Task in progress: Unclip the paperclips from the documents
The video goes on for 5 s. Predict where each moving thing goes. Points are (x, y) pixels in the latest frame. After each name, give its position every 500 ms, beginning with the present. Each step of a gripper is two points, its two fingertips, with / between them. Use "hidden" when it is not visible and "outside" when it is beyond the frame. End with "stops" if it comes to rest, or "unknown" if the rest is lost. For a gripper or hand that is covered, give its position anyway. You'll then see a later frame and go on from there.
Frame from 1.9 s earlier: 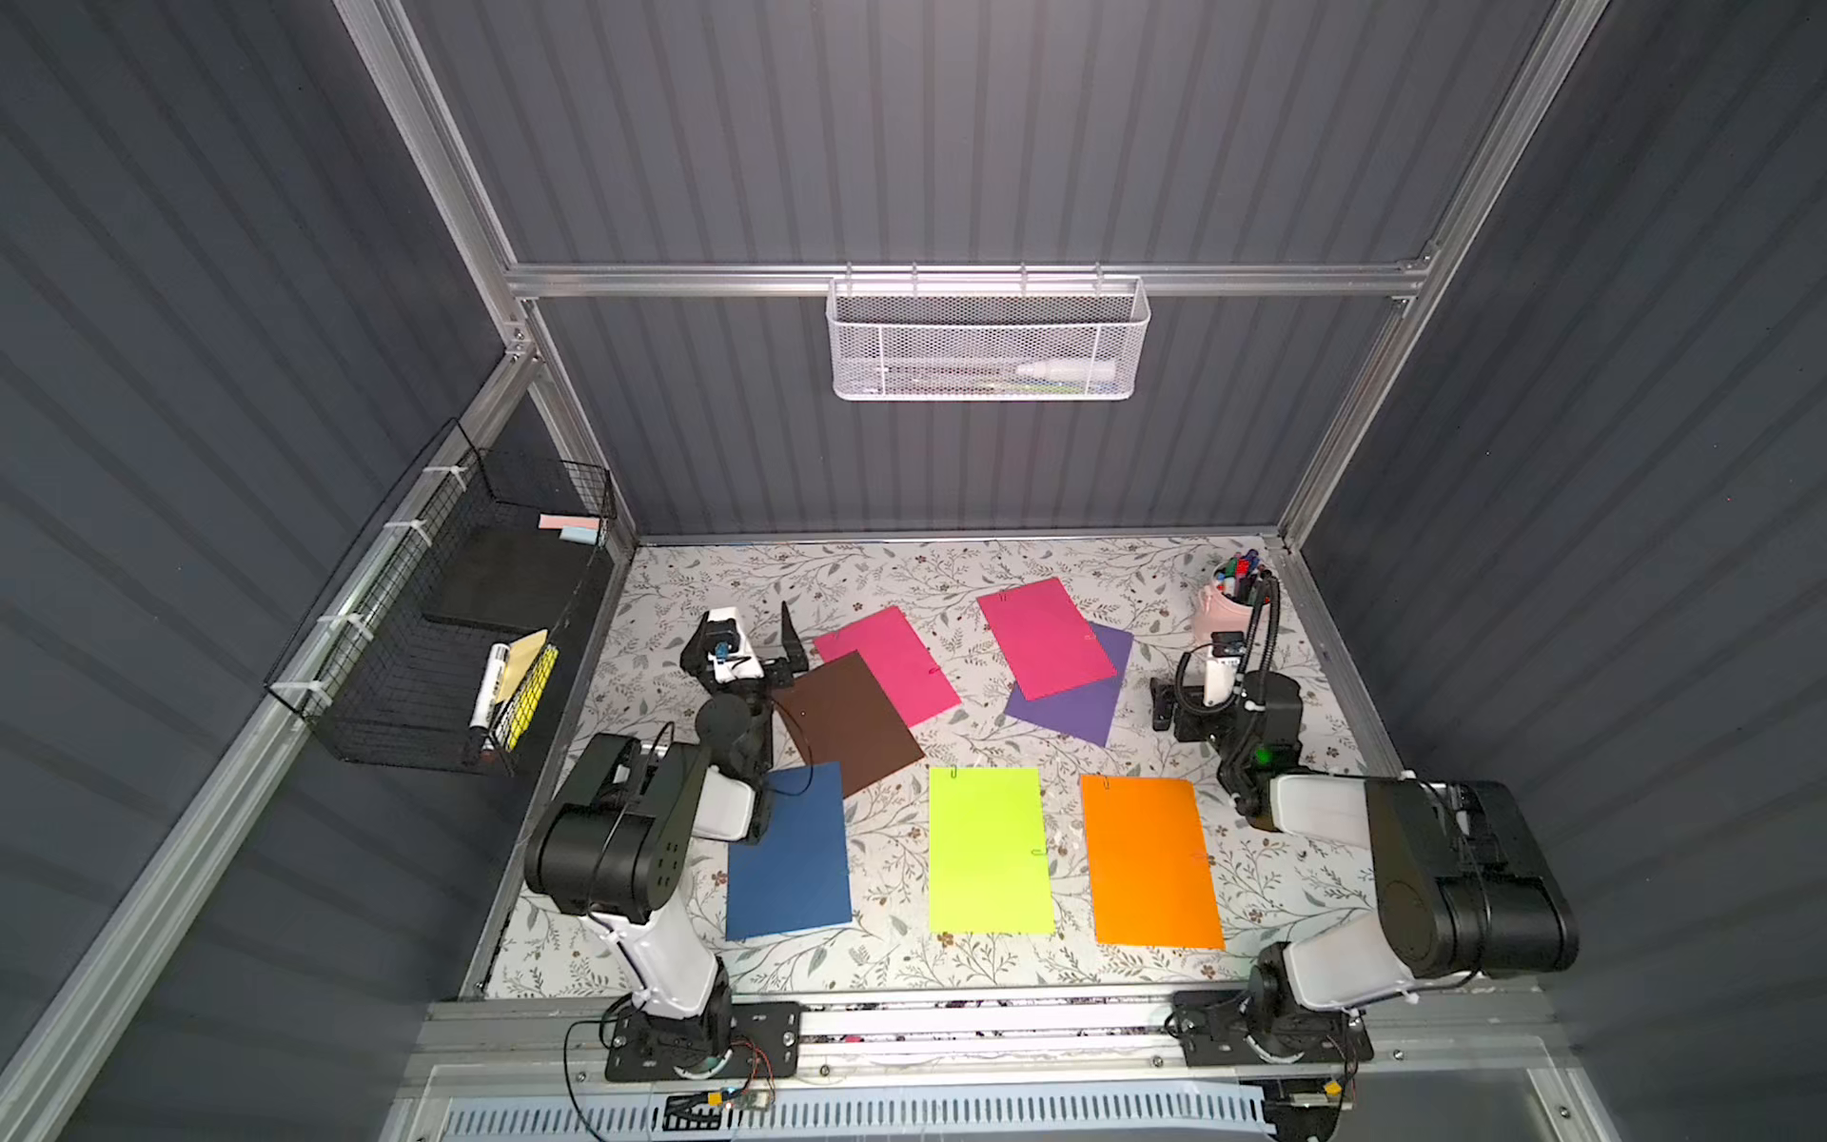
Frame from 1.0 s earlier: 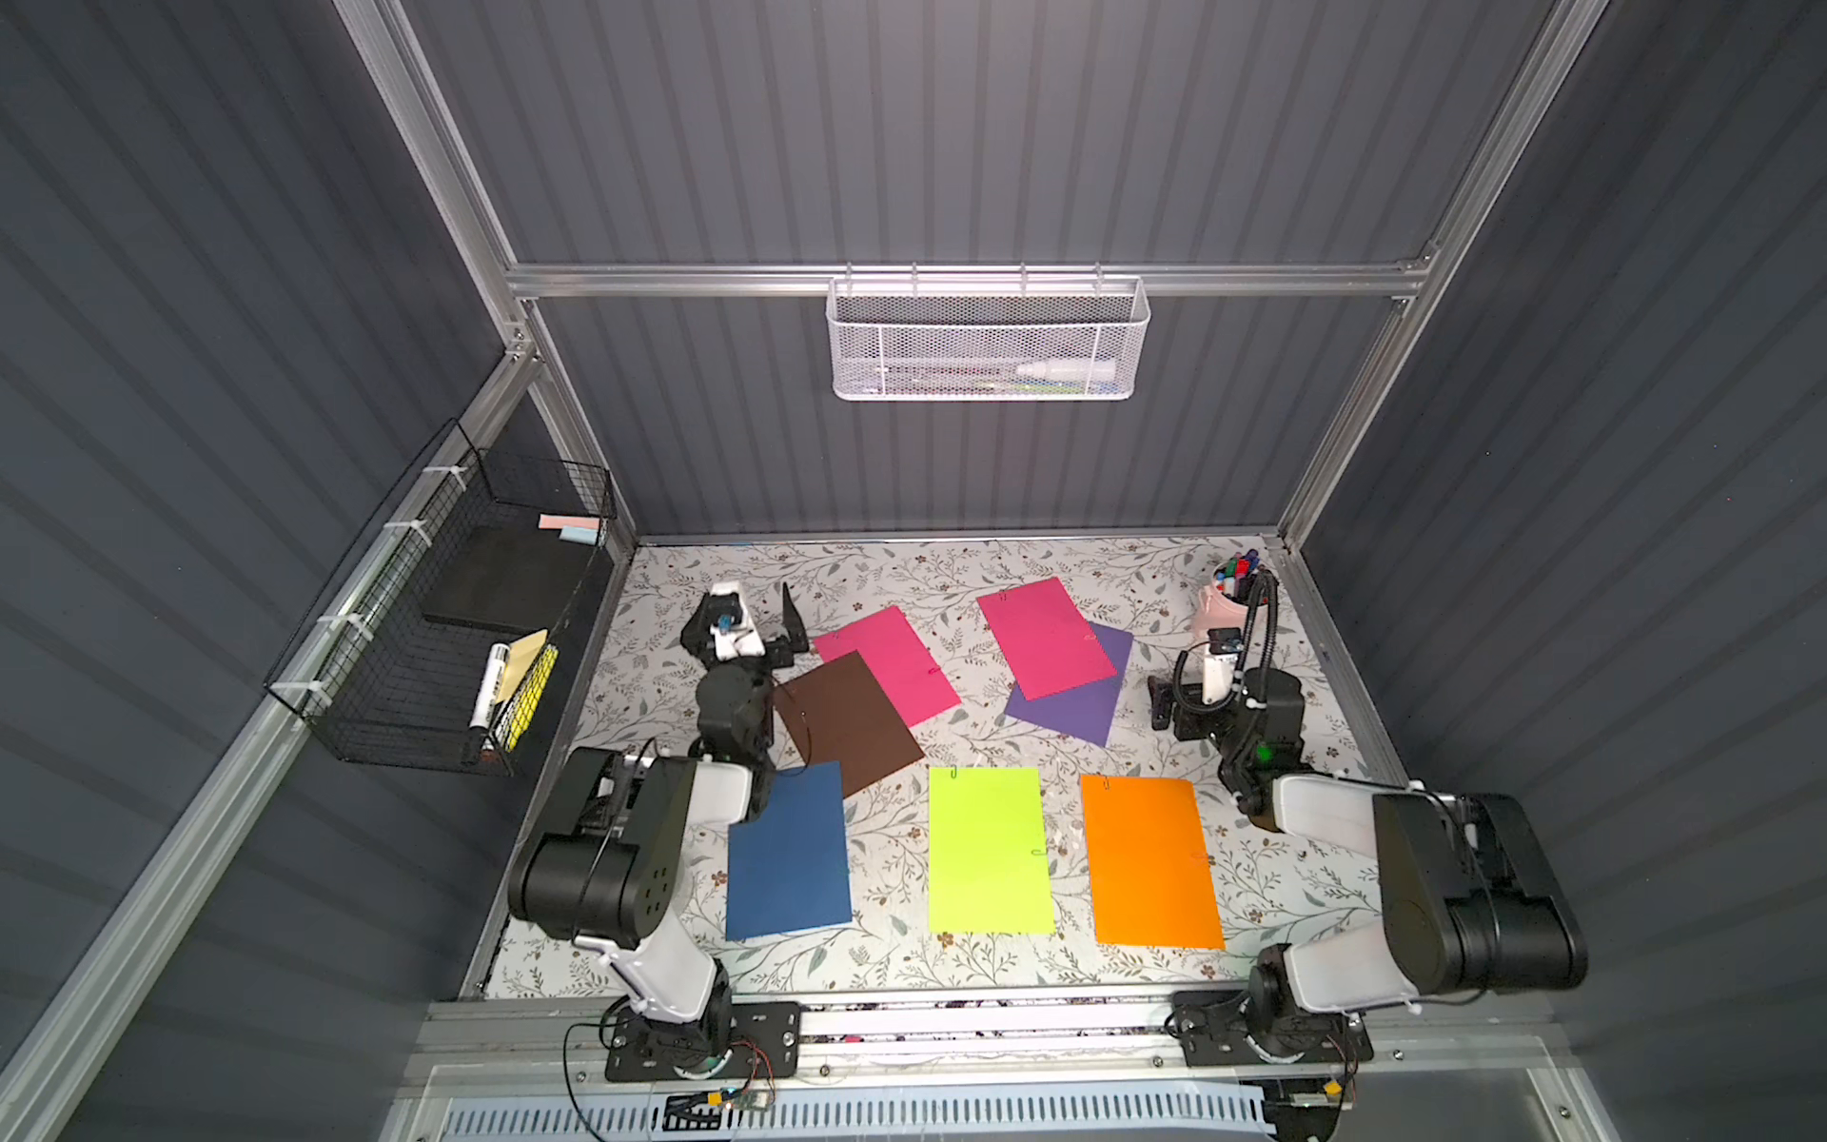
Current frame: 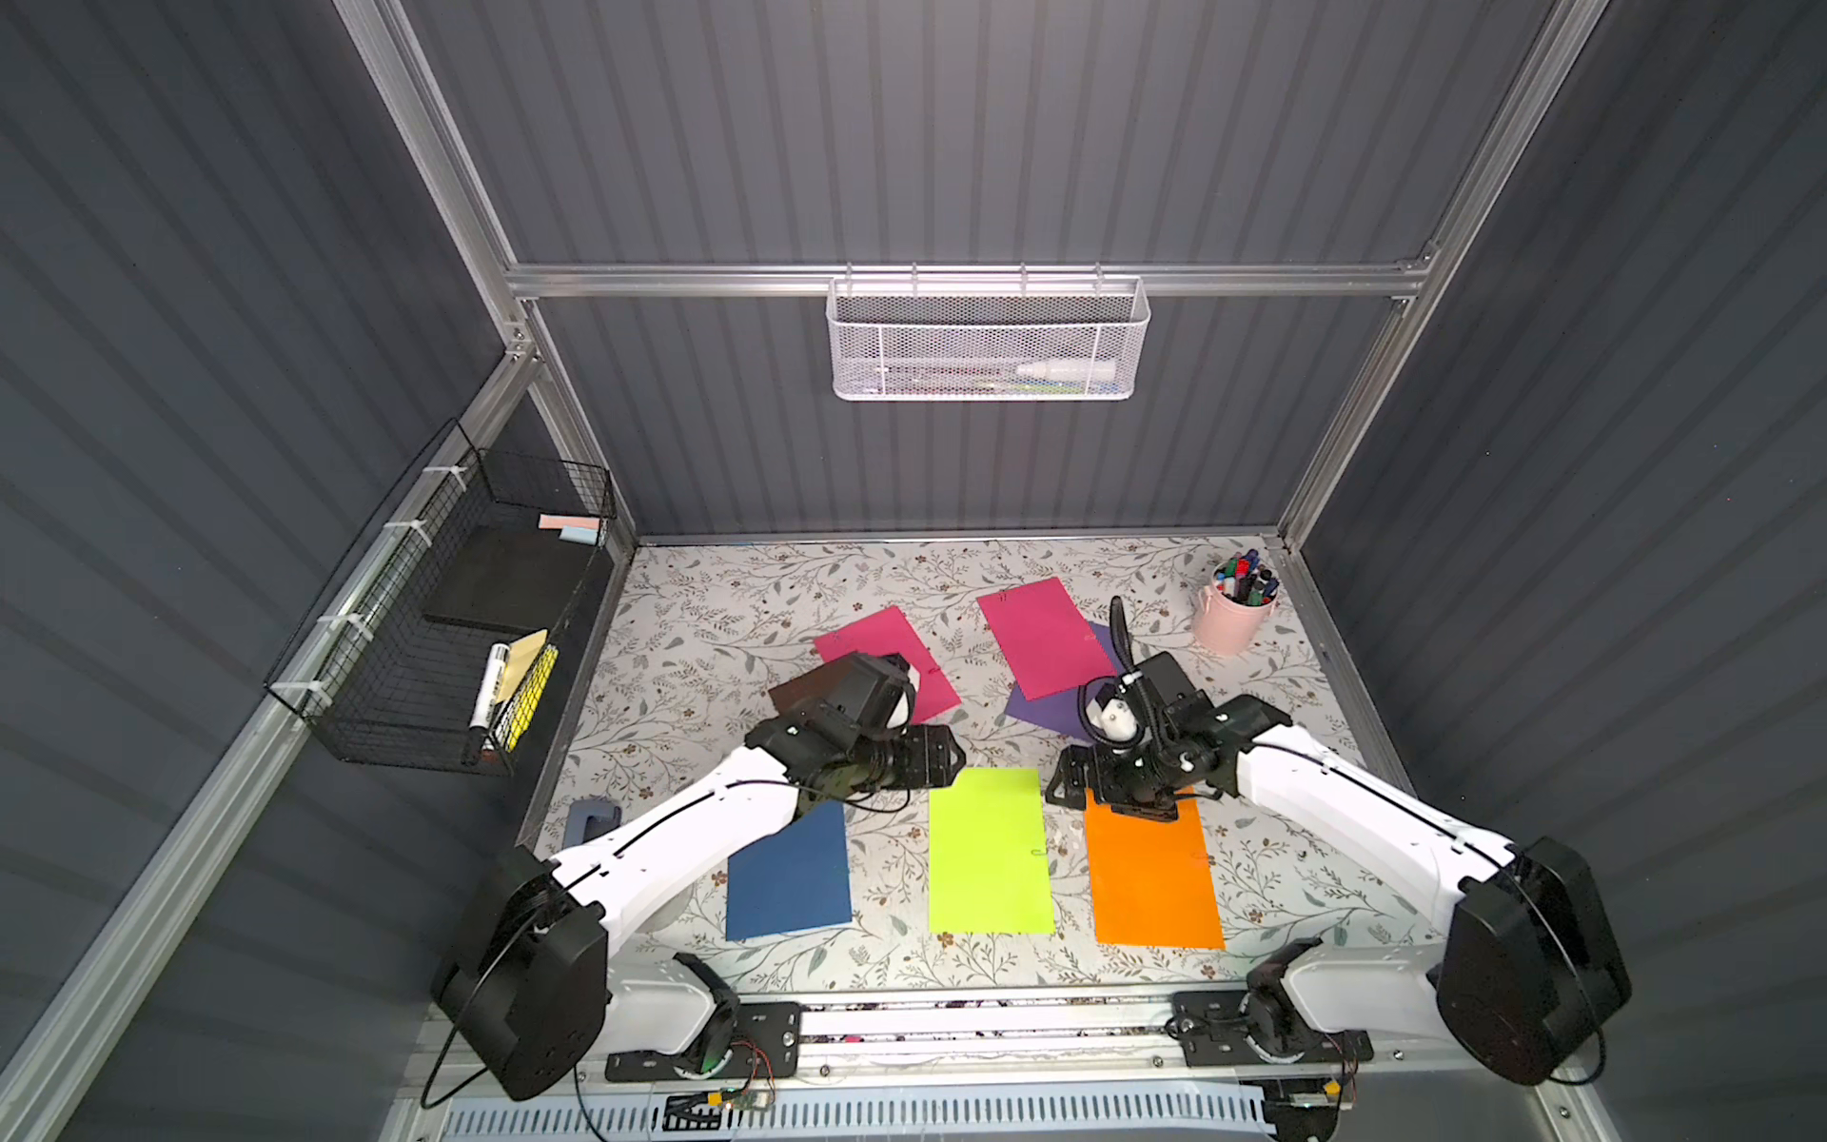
neon yellow-green paper document: (991, 848) (991, 848) (991, 848) (991, 848) (988, 841) (983, 835) (983, 826) (1000, 789) (1002, 753) (994, 746) (988, 748)
left gripper: (965, 754)/(954, 742) (951, 797)/(942, 768) (954, 802)/(945, 774) (956, 800)/(947, 774) (959, 799)/(950, 771) (962, 799)/(953, 773) (971, 784)/(963, 764) (994, 728)/(991, 720) (999, 699)/(996, 693) stops
right gripper: (1045, 797)/(1065, 759) (1022, 794)/(1036, 754) (999, 794)/(1016, 751) (994, 796)/(1011, 753) (980, 790)/(997, 749) (974, 790)/(991, 750) (985, 781)/(998, 750) (1000, 743)/(1005, 728) (1005, 705)/(1008, 699) stops

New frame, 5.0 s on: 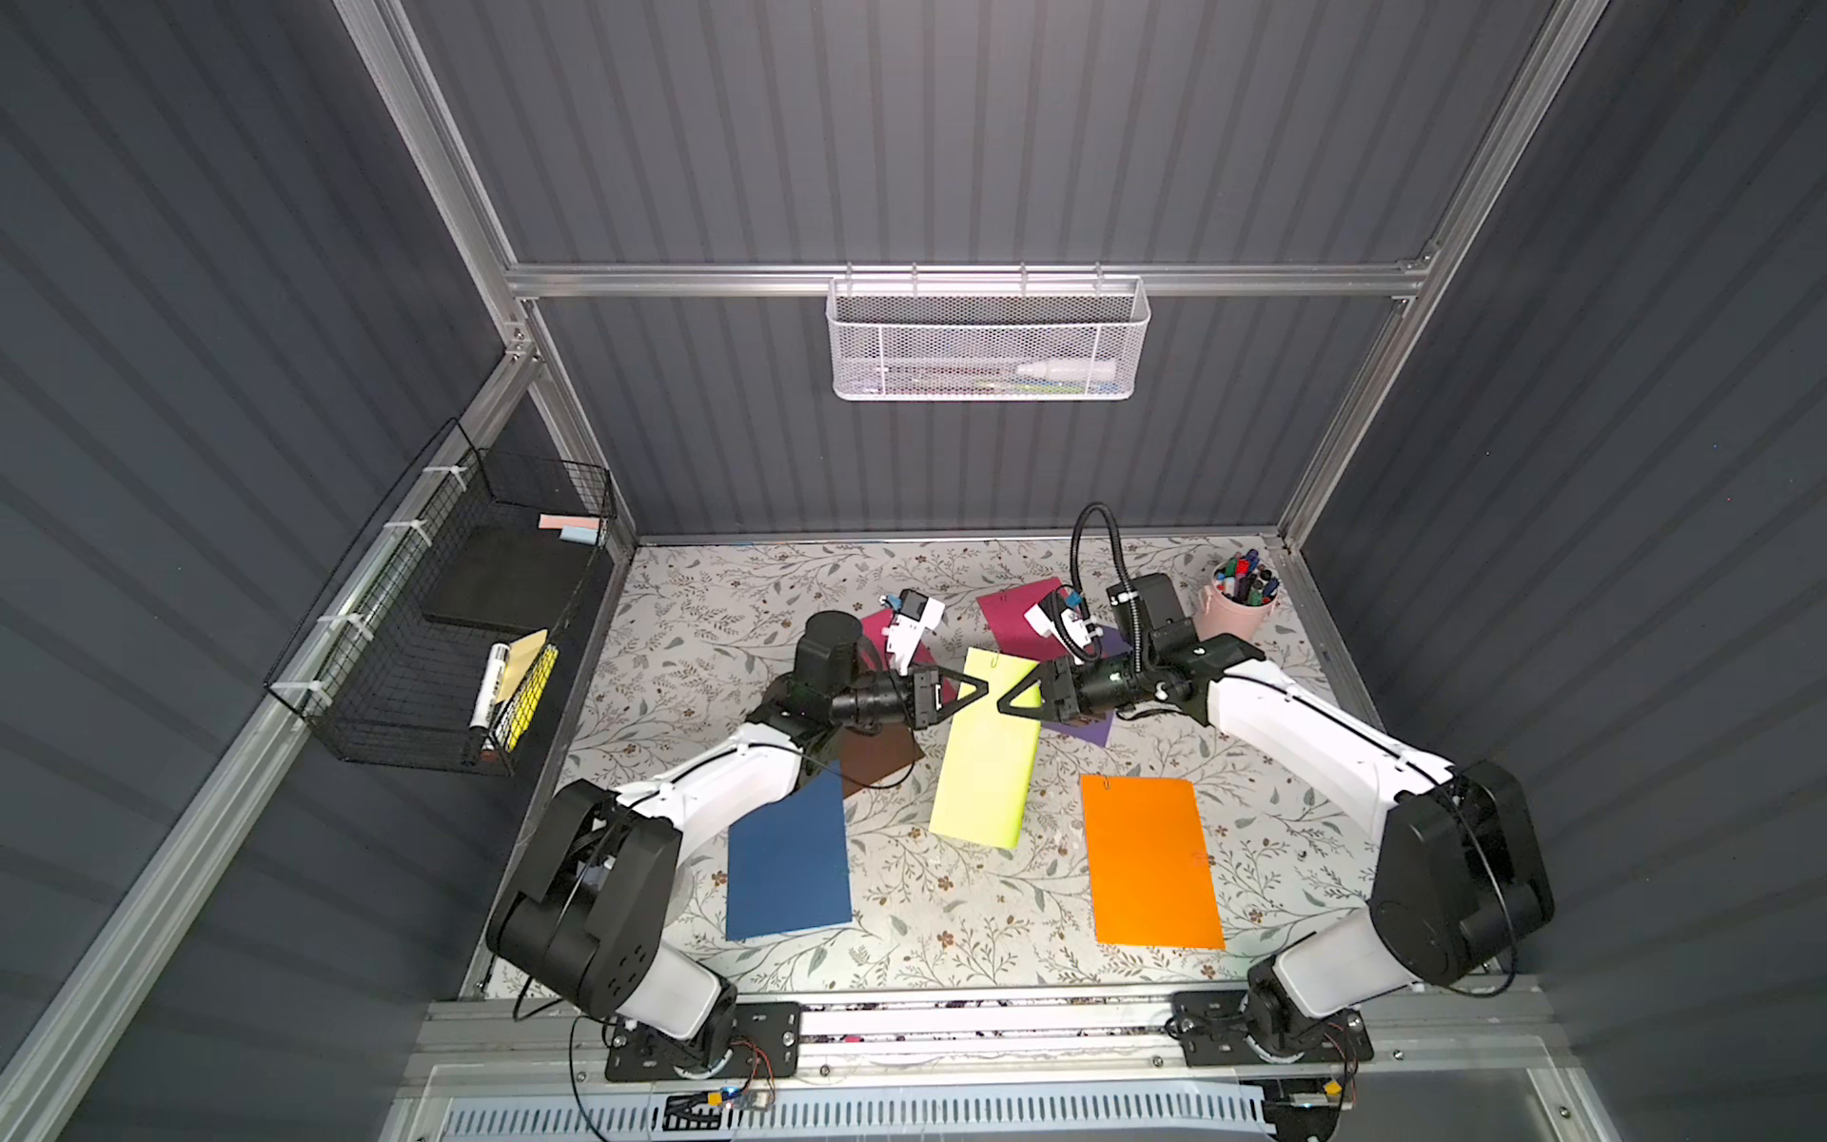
neon yellow-green paper document: (988, 748) (977, 704) (982, 729) (985, 737) (987, 739) (985, 739) (982, 739) (986, 724) (994, 707) (1011, 693) (1019, 679)
left gripper: (988, 691)/(988, 685) (988, 672)/(988, 666) (996, 689)/(994, 683) (999, 702)/(996, 697) (999, 702)/(999, 697) (999, 704)/(999, 698) (999, 705)/(999, 699) (1001, 688)/(999, 682) (1005, 673)/(1002, 667) (1008, 656)/(1008, 650) (1011, 640)/(1011, 634)
right gripper: (996, 708)/(1002, 699) (1063, 676)/(1075, 660) (1038, 666)/(1049, 630) (1024, 671)/(1027, 655) (1017, 676)/(1020, 669) (1026, 664)/(1029, 659) (1037, 650)/(1040, 644) (1117, 693)/(1120, 687) (1151, 726)/(1154, 719) (1110, 694)/(1115, 680) (1059, 695)/(1062, 684)

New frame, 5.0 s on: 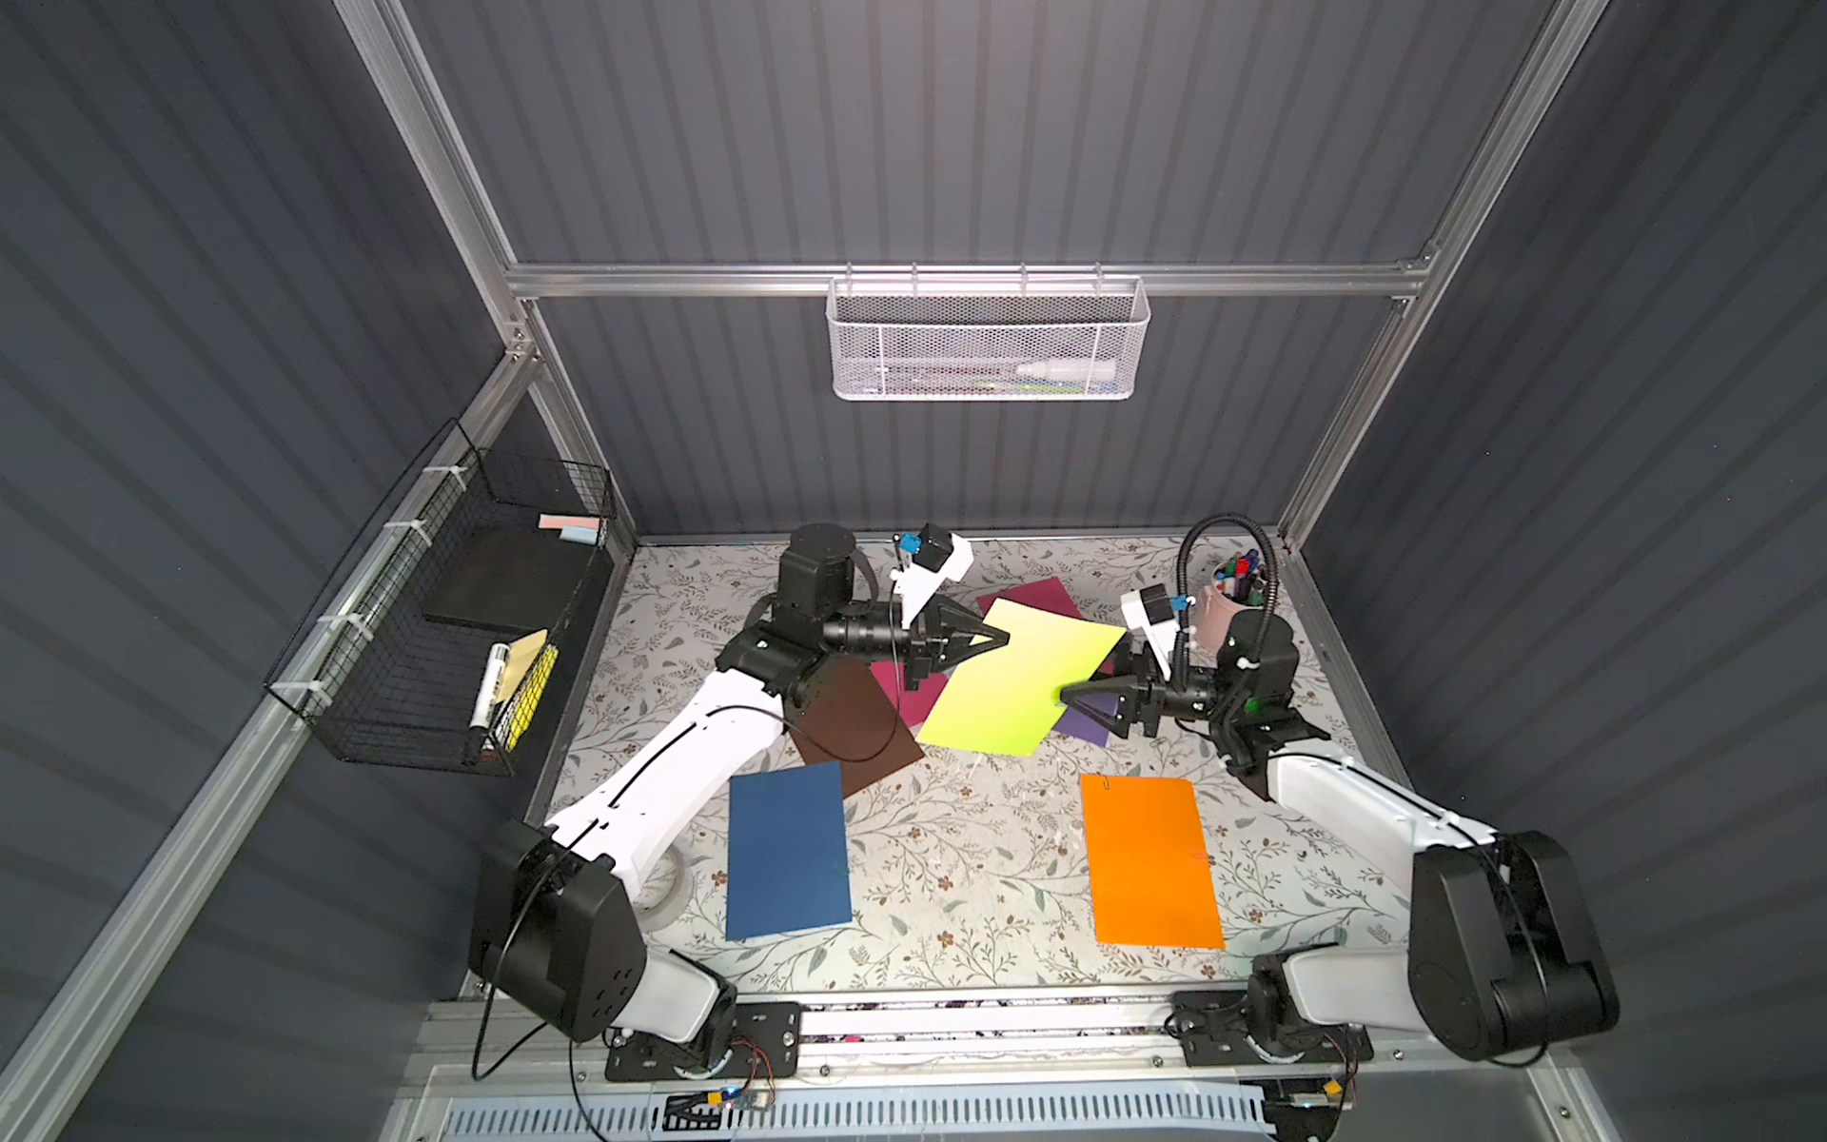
neon yellow-green paper document: (1019, 679) (1022, 679) (1025, 674) (1019, 656) (1012, 644) (1006, 640) (1003, 637) (1000, 640) (999, 645) (963, 609) (882, 561)
left gripper: (1011, 640)/(1011, 634) (1013, 640)/(1013, 634) (1013, 654)/(1013, 648) (1008, 644)/(1008, 638) (994, 635)/(994, 630) (988, 632)/(988, 626) (983, 626)/(983, 621) (980, 627)/(980, 621) (979, 631)/(979, 625) (952, 605)/(951, 600) (874, 552)/(871, 547)
right gripper: (1059, 697)/(1062, 685) (1056, 674)/(1059, 668) (1059, 665)/(1062, 660) (1061, 679)/(1064, 673) (1060, 687)/(1063, 682) (1057, 679)/(1060, 673) (1054, 677)/(1057, 671) (1051, 679)/(1054, 673) (1051, 682)/(1053, 676) (1063, 683)/(1066, 677) (1128, 707)/(1131, 701)

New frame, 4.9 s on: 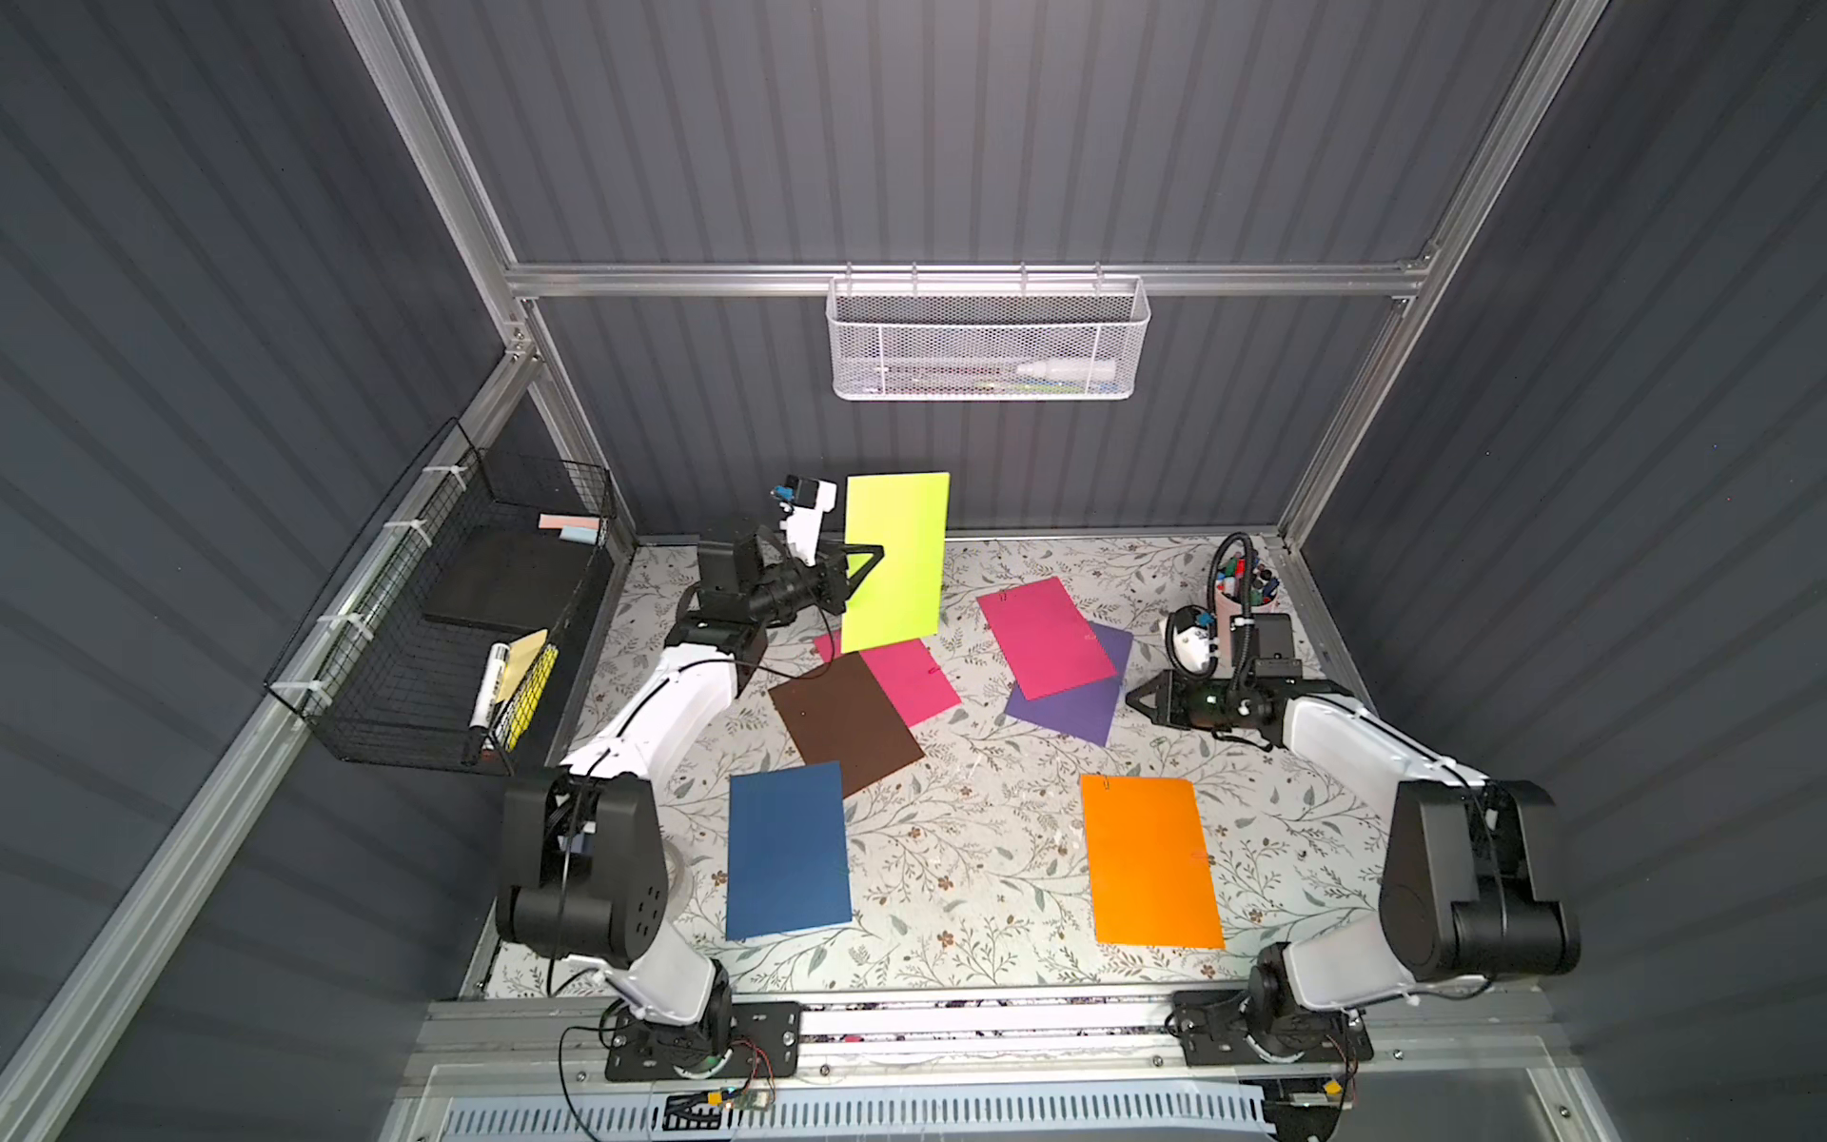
neon yellow-green paper document: (894, 560) (808, 570) (753, 603) (717, 631) stops
orange paper document: (1150, 859) (1150, 859) (1150, 859) (1150, 859) (1150, 859) (1107, 844) (1053, 824) (1028, 813) stops
left gripper: (885, 551)/(882, 545) (802, 561)/(799, 555) (752, 590)/(743, 575) (722, 610)/(704, 583) (788, 605)/(769, 570) (874, 638)/(865, 610) (950, 700)/(939, 678) (989, 743)/(976, 722) (992, 758)/(983, 733) stops
right gripper: (1125, 702)/(1128, 697) (1152, 735)/(1155, 729) (1141, 729)/(1150, 712) (1118, 727)/(1129, 696) (1101, 797)/(1111, 757) (1052, 820)/(1063, 776) (1004, 788)/(1018, 745) (1000, 768)/(1016, 729) (1034, 774)/(1046, 737) stops

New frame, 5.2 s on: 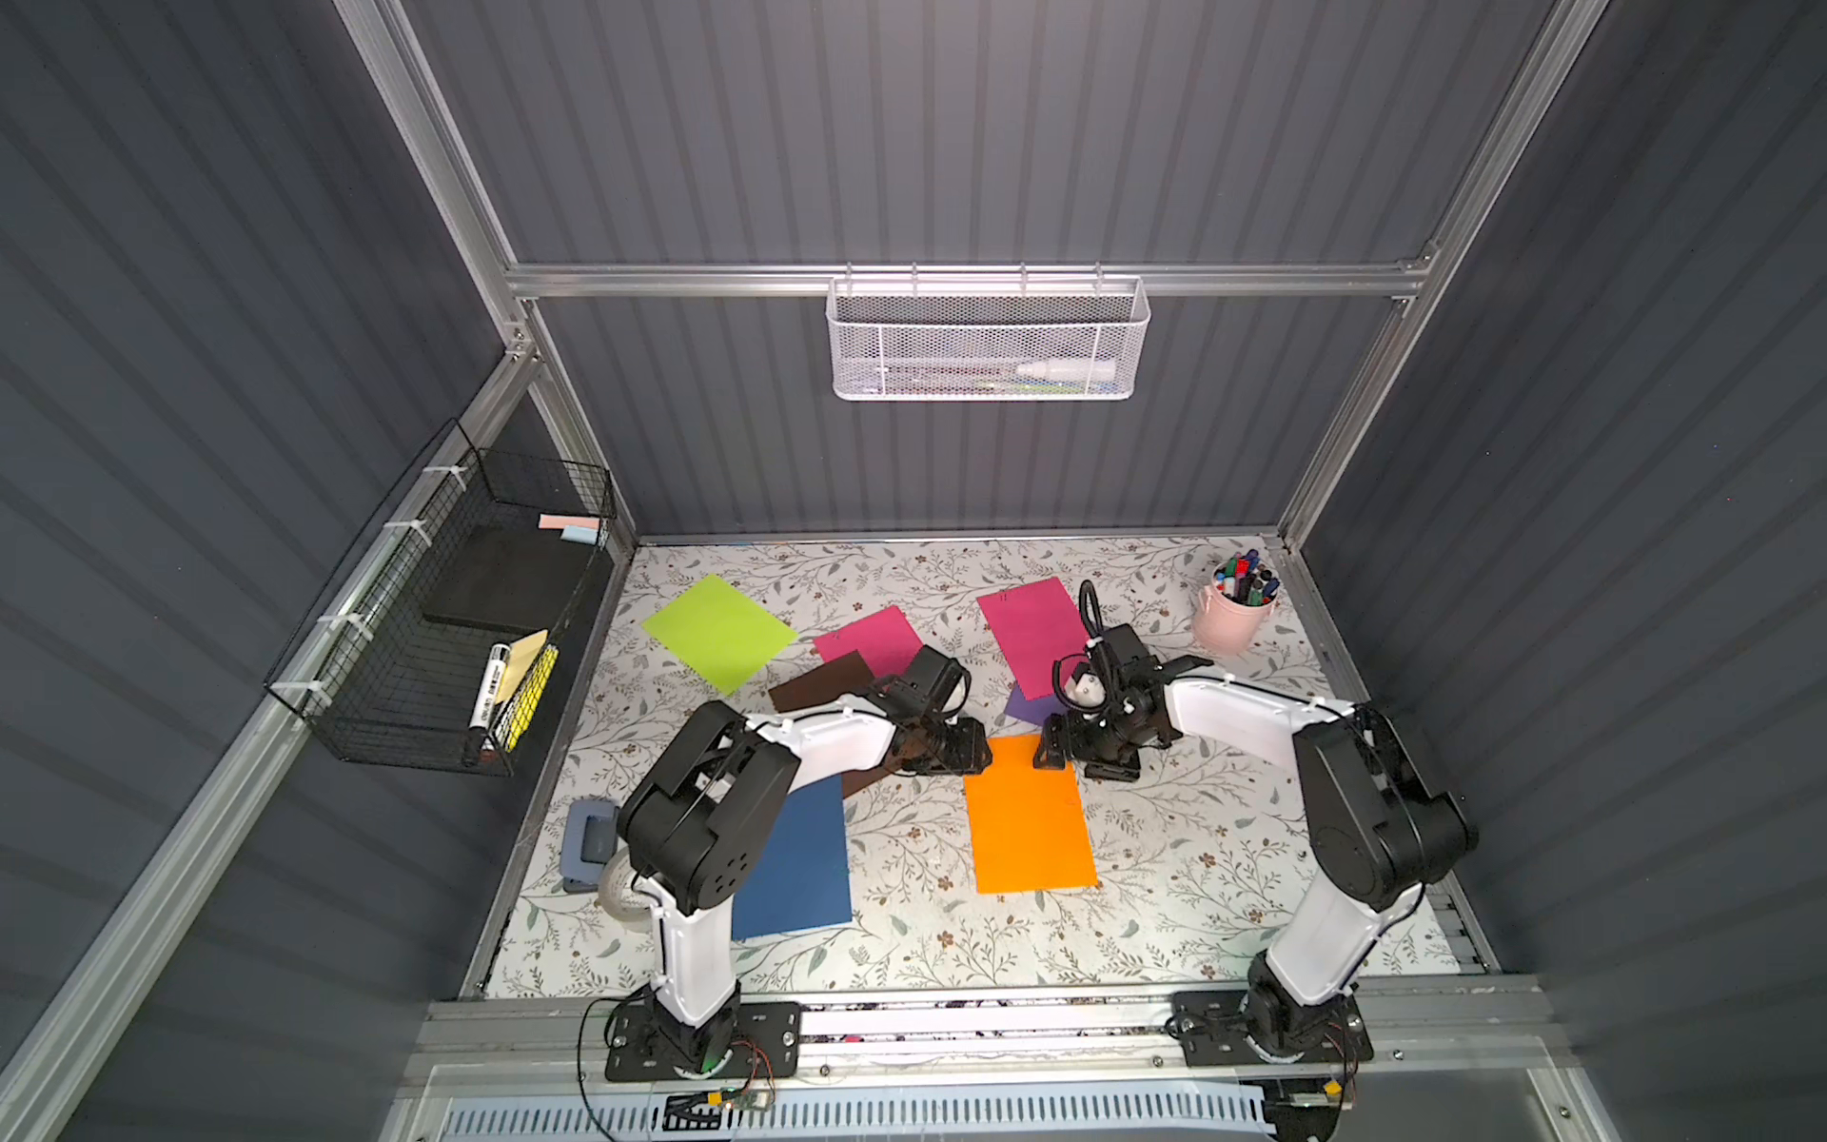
orange paper document: (1028, 814) (1024, 809) (1020, 804) (1016, 799) (1016, 775) (1016, 751) (1012, 751) (1006, 752) stops
left gripper: (991, 759)/(982, 734) (994, 758)/(986, 733) (998, 756)/(990, 732) (1002, 754)/(993, 731) (1011, 728)/(1005, 714) (1019, 702)/(1016, 697) (1014, 698)/(1012, 692) (1011, 697)/(1008, 691) (1013, 714)/(1010, 709) stops
right gripper: (1033, 762)/(1045, 728) (1028, 760)/(1039, 730) (1022, 758)/(1033, 732) (1016, 757)/(1028, 734) (1018, 729)/(1025, 715) (1019, 702)/(1022, 697) (1033, 713)/(1038, 705) (1044, 718)/(1051, 704) (1040, 697)/(1051, 670) (1034, 694)/(1036, 673) (1026, 696)/(1028, 686)

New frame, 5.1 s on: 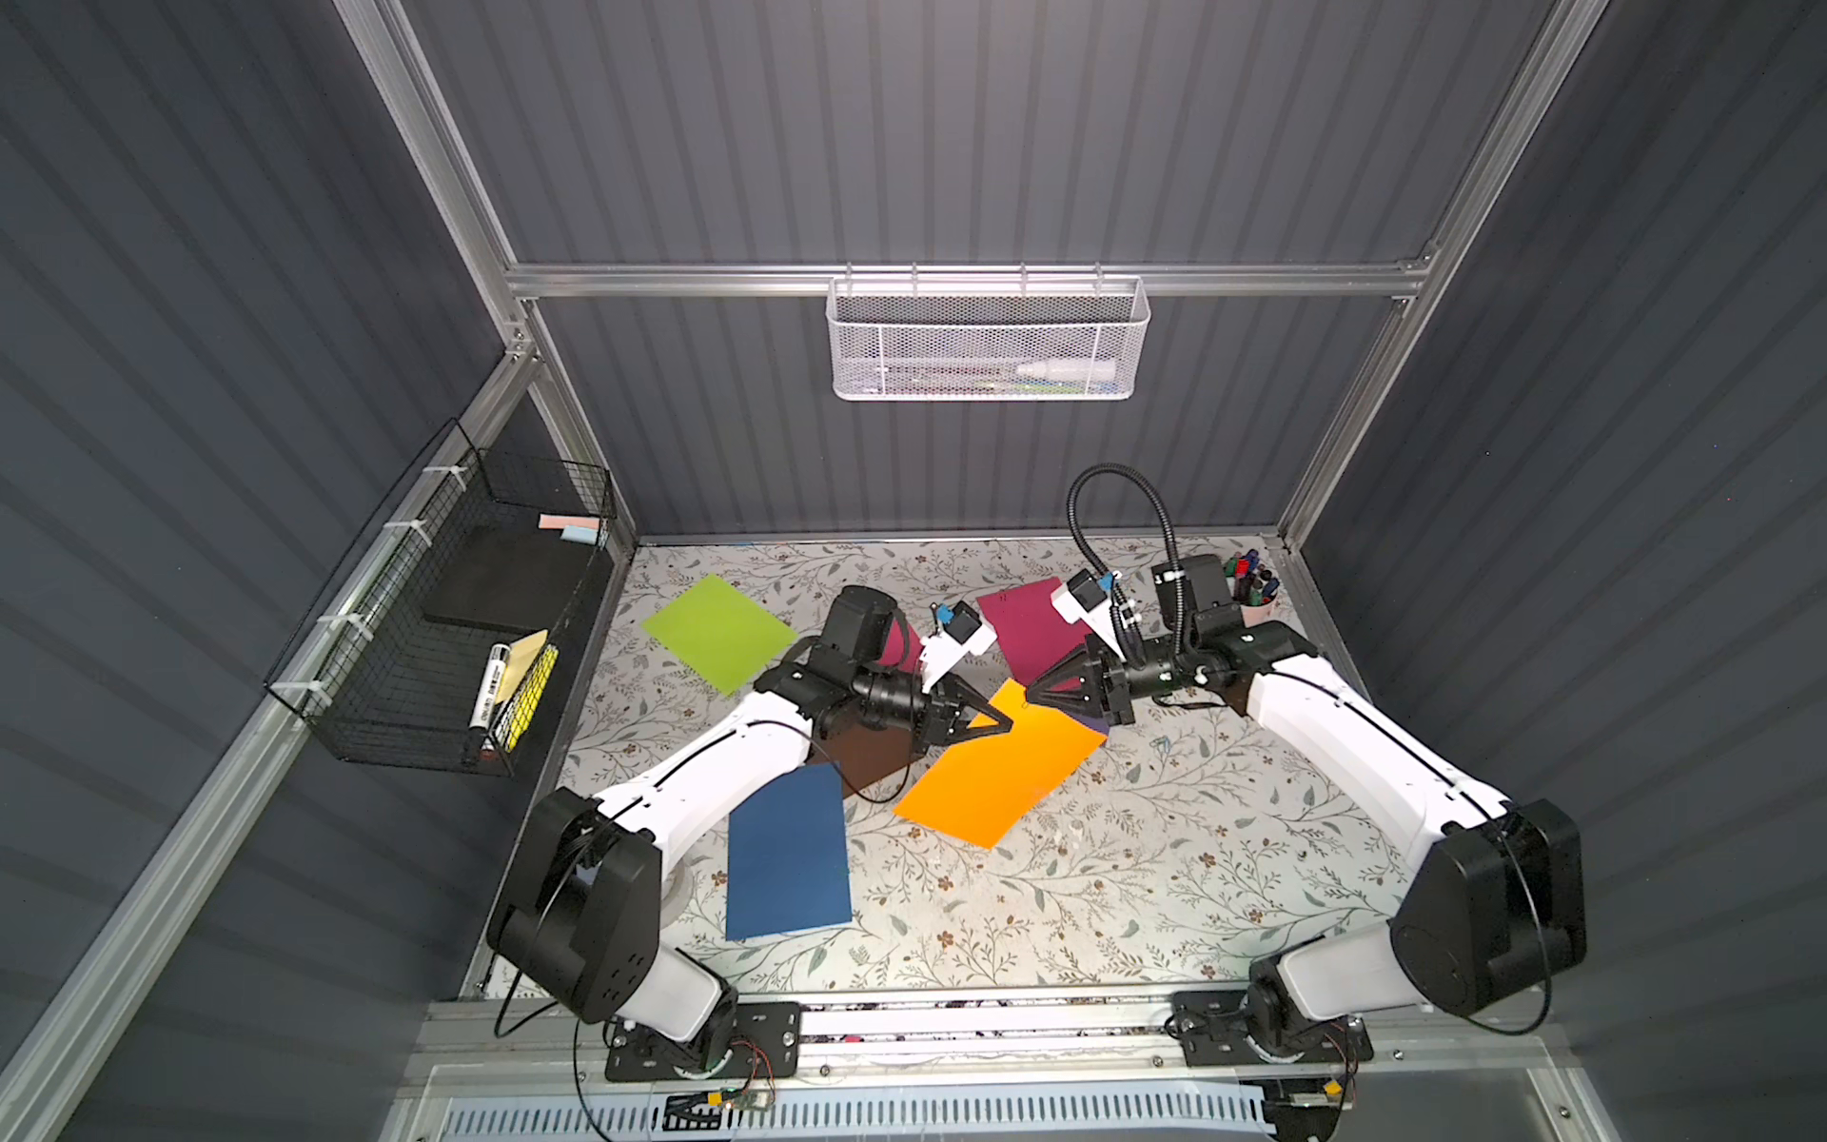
orange paper document: (999, 762) (999, 765) (1001, 764) (999, 765) (995, 770) (991, 771) (997, 747) (999, 718) (1010, 715) stops
left gripper: (1013, 725)/(1011, 719) (1013, 730)/(1013, 724) (1018, 729)/(1015, 724) (1017, 730)/(1015, 724) (1014, 733)/(1013, 728) (1011, 734)/(1011, 728) (1012, 710)/(1010, 704) (1004, 684)/(1004, 678) stops
right gripper: (1025, 697)/(1028, 688) (1027, 703)/(1030, 697) (1029, 704)/(1032, 698) (1045, 702)/(1048, 696) (1073, 701)/(1075, 695) (1103, 707)/(1106, 701) (1142, 754)/(1147, 747) (1101, 736)/(1118, 716) (1068, 722)/(1082, 702) (1069, 699)/(1071, 692) (1070, 688)/(1073, 682)

